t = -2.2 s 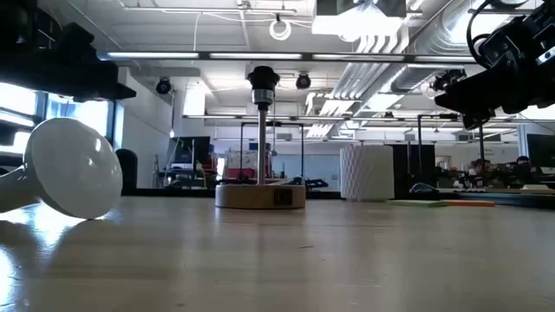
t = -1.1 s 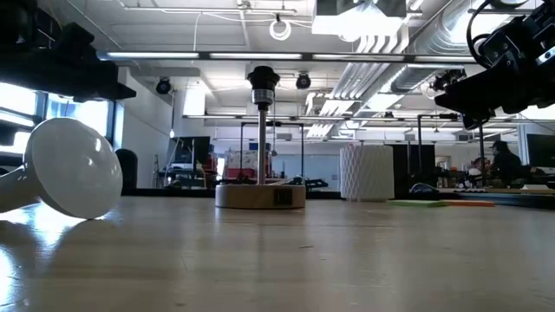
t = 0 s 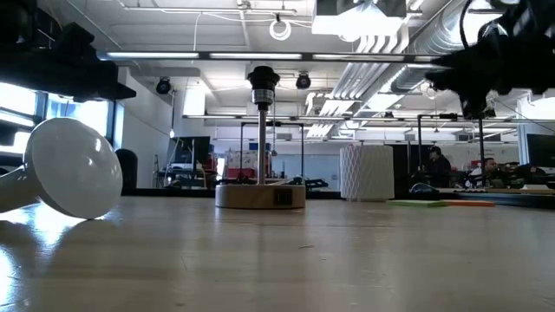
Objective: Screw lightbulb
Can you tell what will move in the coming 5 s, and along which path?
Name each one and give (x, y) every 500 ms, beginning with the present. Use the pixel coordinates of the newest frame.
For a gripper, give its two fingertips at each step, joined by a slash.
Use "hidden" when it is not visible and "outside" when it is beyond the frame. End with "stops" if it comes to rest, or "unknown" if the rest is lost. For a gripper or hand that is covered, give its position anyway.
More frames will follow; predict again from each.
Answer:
lamp with round wooden base and black socket: (261, 146) (261, 146) (261, 146) (261, 146) (261, 146) (261, 146) (264, 143) (294, 139) (330, 136) (340, 138) (343, 141)
robot's right gripper: (429, 60)/(424, 73) outside outside (288, 91)/(286, 102) (278, 129)/(280, 137) (248, 101)/(257, 110) (244, 96)/(249, 101) (280, 78)/(285, 84) (312, 89)/(317, 96) (328, 93)/(336, 97) (318, 102)/(328, 110)

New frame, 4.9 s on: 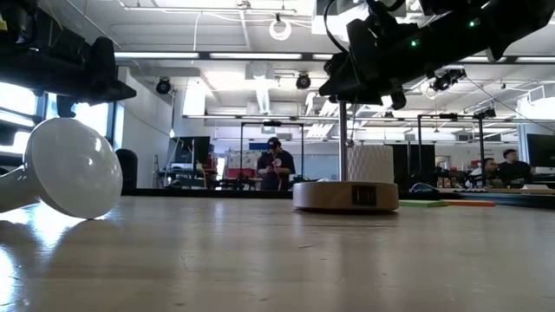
lamp with round wooden base and black socket: (343, 141) (342, 141) (337, 140) (332, 139) (327, 139) (323, 139) (320, 140) stops
robot's right gripper: (321, 95)/(329, 102) (318, 86)/(328, 94) (326, 51)/(336, 59) (315, 73)/(324, 82) (313, 76)/(325, 85) (309, 77)/(319, 88) (311, 88)/(318, 97) (306, 83)/(316, 96) (297, 47)/(307, 62) outside outside

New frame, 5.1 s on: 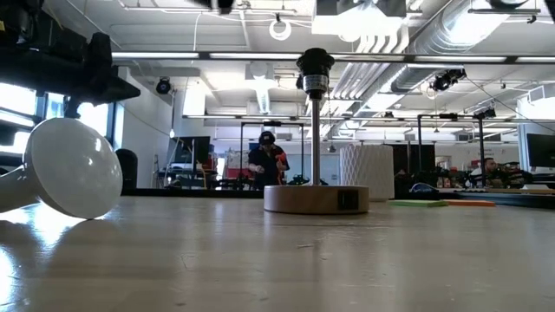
white light bulb: (59, 171) (59, 171) (59, 171) (59, 171) (59, 171) (57, 170) (68, 170) (137, 171) (244, 174) (270, 178) (277, 178)
robot's left gripper: (139, 92)/(139, 92) (149, 94)/(149, 94) (118, 79)/(118, 79) (62, 68)/(62, 68) outside outside outside outside outside outside (57, 32)/(57, 32)
robot's right gripper: outside outside/(90, 23) outside (86, 13)/(124, 52) outside/(92, 40) outside/(49, 92) (43, 120)/(89, 138) (77, 146)/(106, 159) (198, 155)/(196, 160) (260, 158)/(248, 160) (369, 108)/(351, 106)

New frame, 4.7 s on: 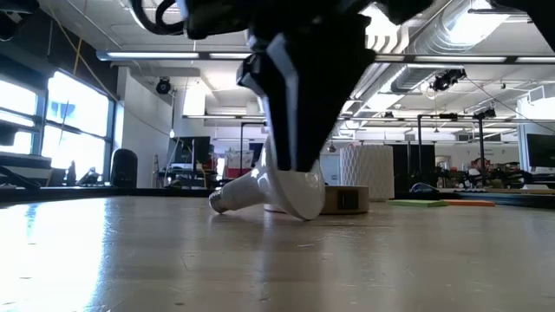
white light bulb: (279, 179) (274, 177) (259, 175) (240, 172) (214, 172) (186, 172) (166, 171) (162, 171) (165, 170) (167, 169) (178, 168)
robot's left gripper: outside (88, 77)/(88, 77) (148, 131)/(147, 131) (184, 176)/(166, 182) (197, 173)/(183, 180) (173, 168)/(158, 174) (119, 172)/(105, 181) (112, 155)/(98, 162) (101, 145)/(90, 151) (106, 118)/(96, 120) (107, 118)/(97, 120)
robot's right gripper: (316, 164)/(300, 163) (381, 79)/(375, 82) (309, 91)/(307, 115) (270, 136)/(268, 155) (241, 154)/(242, 163) (242, 156)/(244, 162) (228, 81)/(226, 104) (241, 86)/(237, 90) (206, 107)/(201, 132) (184, 108)/(182, 122) (242, 147)/(206, 143)

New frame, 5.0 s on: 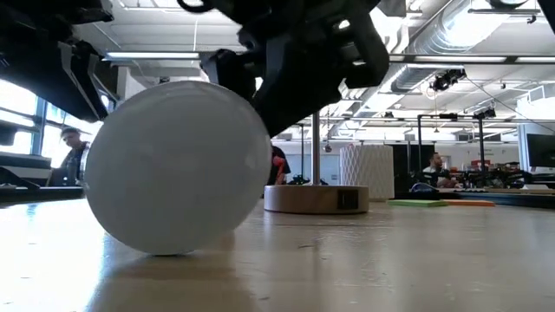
white light bulb: (178, 168) (109, 169) (98, 168) (170, 114) (247, 59) hidden hidden hidden hidden hidden hidden
robot's left gripper: (107, 118)/(97, 120) (109, 118)/(99, 121) (109, 118)/(99, 120) (110, 113)/(101, 114) (164, 71)/(156, 71) (265, 28)/(257, 10) outside outside outside outside outside
robot's right gripper: (242, 147)/(206, 143) (192, 189)/(155, 187) (154, 212)/(143, 213) (255, 189)/(244, 189) outside outside outside outside outside outside outside

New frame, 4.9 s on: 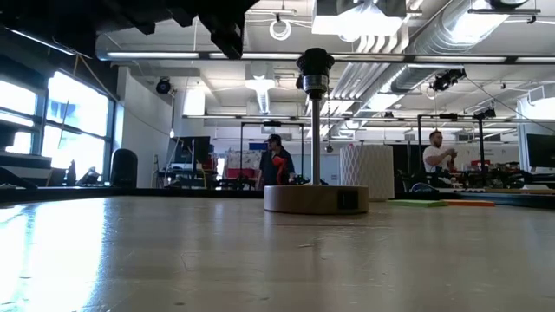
lamp with round wooden base and black socket: (316, 140) (316, 140) (316, 140) (316, 140) (316, 140) (317, 139) (319, 140) (322, 141) (312, 134) (269, 108) (254, 96)
robot's left gripper: outside outside outside (296, 15)/outside (293, 89)/(297, 83) (297, 119)/(303, 113) (320, 115)/(326, 110) (334, 103)/(339, 93) (344, 85)/(343, 77) (314, 33)/(296, 19) (310, 7)/outside

